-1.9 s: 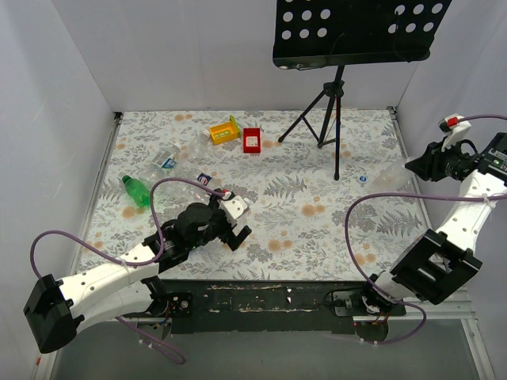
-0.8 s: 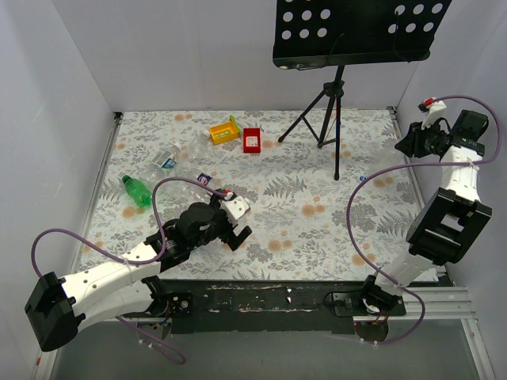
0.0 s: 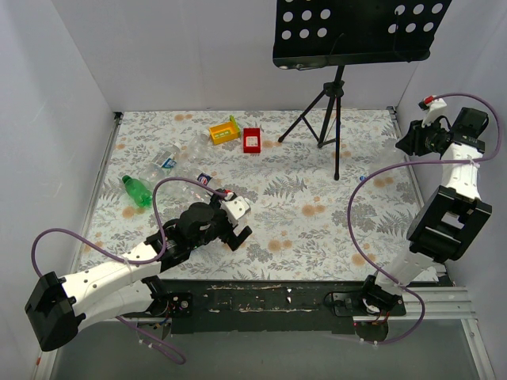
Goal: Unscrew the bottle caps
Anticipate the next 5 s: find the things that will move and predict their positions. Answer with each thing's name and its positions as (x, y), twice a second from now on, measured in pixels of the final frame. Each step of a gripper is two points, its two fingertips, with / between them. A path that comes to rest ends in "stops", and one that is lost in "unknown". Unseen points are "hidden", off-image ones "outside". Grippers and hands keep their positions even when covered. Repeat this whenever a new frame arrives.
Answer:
robot's right gripper: (399, 144)/(405, 142) (399, 144)/(405, 142) (399, 143)/(405, 141) (398, 143)/(405, 141) (396, 143)/(402, 140) (392, 148)/(406, 142) (391, 149)/(411, 141) (398, 148)/(420, 139) (401, 155)/(425, 147) (398, 164)/(422, 156) (393, 171)/(417, 162)

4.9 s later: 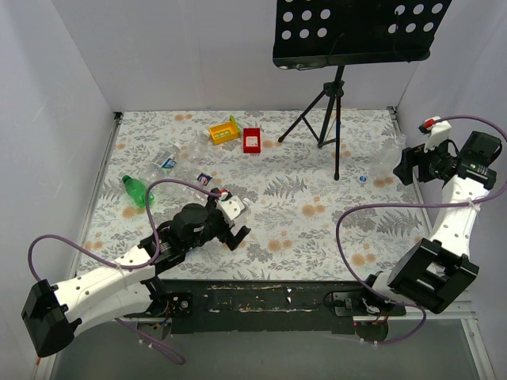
clear bottle with white cap: (184, 180) (184, 180) hidden hidden hidden hidden hidden (185, 181) (188, 184) (191, 186) (196, 187)
robot's left gripper: (232, 203)/(251, 228) (231, 203)/(251, 228) (226, 196)/(249, 214) (218, 178)/(242, 181) (206, 179)/(226, 168) (193, 187)/(218, 177) (177, 195)/(198, 176) (179, 200)/(195, 180) (179, 208)/(192, 191) (181, 206)/(192, 191) (184, 196)/(194, 180)
robot's right gripper: (394, 170)/(417, 161) (386, 175)/(408, 166) (340, 195)/(355, 181) (327, 206)/(337, 190) (323, 213)/(332, 196) stops

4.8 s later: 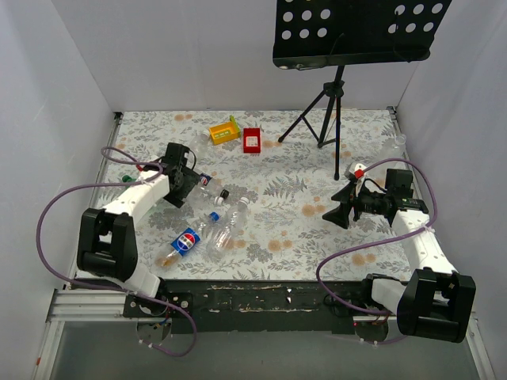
clear bottle with white cap: (193, 188) (202, 187) (212, 186) (231, 190) (250, 192) (262, 195) (270, 199) (275, 203) (272, 200) stops
robot's left gripper: (183, 201)/(193, 184) (188, 190)/(197, 173) (196, 187)/(205, 170) (220, 192)/(232, 175) (239, 191)/(252, 176) (252, 192)/(265, 178) (259, 196)/(272, 182) (264, 200)/(277, 187) (259, 198)/(273, 186) (252, 198)/(266, 186) (254, 197)/(269, 184)
robot's right gripper: (322, 215)/(331, 198) (322, 216)/(331, 199) (322, 220)/(329, 201) (322, 217)/(327, 196) (314, 221)/(316, 201) (313, 221)/(314, 203) (308, 219)/(310, 203) (297, 218)/(300, 204) (294, 215)/(300, 202) (295, 217)/(303, 204) (292, 221)/(299, 208)

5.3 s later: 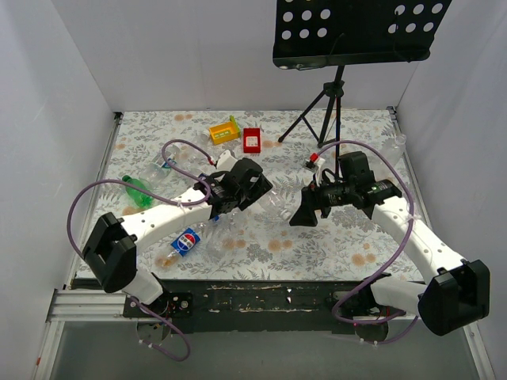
clear bottle with white cap: (272, 202) (273, 200) (273, 200) (275, 199) (278, 198) (276, 202) (279, 209) (282, 213) (282, 214) stops
robot's left gripper: (254, 196)/(269, 184) (256, 196)/(271, 184) (257, 196)/(272, 184) (254, 196)/(272, 182) (238, 189)/(264, 176) (220, 181)/(247, 195) (236, 191)/(256, 216) (236, 185)/(255, 202) (239, 187)/(254, 194) (244, 194)/(256, 197) (244, 199)/(256, 202)
robot's right gripper: (289, 222)/(298, 210) (284, 220)/(295, 209) (280, 214)/(286, 210) (282, 213)/(286, 210) (290, 215)/(294, 210) (300, 218)/(302, 211) (310, 222)/(310, 215) (313, 224)/(312, 216) (314, 223)/(312, 216) (315, 224)/(313, 216) (318, 221)/(316, 213)

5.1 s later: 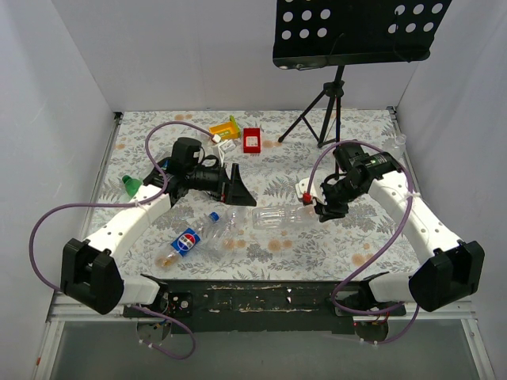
clear bottle with white cap: (285, 216) (284, 220) (283, 223) (282, 224) (280, 222) (279, 220) (275, 215) (267, 206) (268, 201) (272, 202) (272, 202)
robot's left gripper: (244, 199)/(256, 202) (247, 202)/(259, 208) (257, 211)/(268, 221) (268, 221)/(280, 231) (271, 226)/(281, 233) (274, 230)/(279, 234) (260, 223)/(266, 231) (251, 214)/(257, 224) (253, 204)/(259, 216) (257, 206)/(263, 218) (259, 206)/(264, 219)
robot's right gripper: (319, 220)/(317, 212) (319, 219)/(316, 211) (316, 219)/(312, 212) (311, 218)/(307, 211) (308, 218)/(304, 210) (307, 218)/(304, 210) (306, 222)/(302, 196) (309, 212)/(312, 185) (300, 206)/(303, 192) (296, 206)/(300, 196) (292, 202)/(296, 196)

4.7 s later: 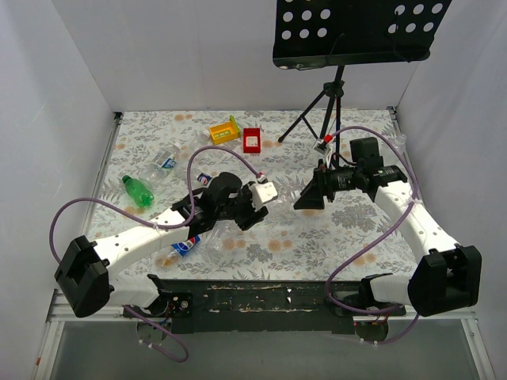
clear bottle with white cap: (273, 203) (272, 202) (271, 200) (273, 209) (272, 211) (266, 206) (261, 206) (266, 206) stops
robot's left gripper: (258, 206)/(263, 218) (260, 205)/(265, 217) (259, 204)/(265, 217) (261, 212)/(265, 225) (262, 216)/(264, 228) (255, 209)/(258, 222) (249, 207)/(253, 220) (254, 207)/(258, 221) stops
robot's right gripper: (293, 205)/(298, 196) (293, 198)/(296, 195) (295, 194)/(295, 193) (298, 207)/(297, 201) (298, 210)/(296, 201) (299, 211)/(298, 186) (304, 204)/(306, 181) (310, 202)/(316, 186) (309, 204)/(312, 191) stops

